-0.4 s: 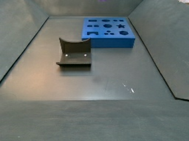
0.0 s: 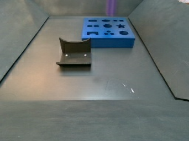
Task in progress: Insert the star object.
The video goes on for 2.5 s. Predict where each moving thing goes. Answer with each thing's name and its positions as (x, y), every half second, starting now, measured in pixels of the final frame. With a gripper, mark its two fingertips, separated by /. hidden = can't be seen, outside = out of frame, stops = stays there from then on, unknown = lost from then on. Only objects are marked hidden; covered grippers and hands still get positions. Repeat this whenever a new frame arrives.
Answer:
purple star peg: (111, 5) (120, 10) (123, 12) (124, 12) (122, 13) (119, 17)
robot gripper: outside outside outside (122, 1)/(131, 0) (119, 2)/(129, 1) (115, 12)/(125, 10)

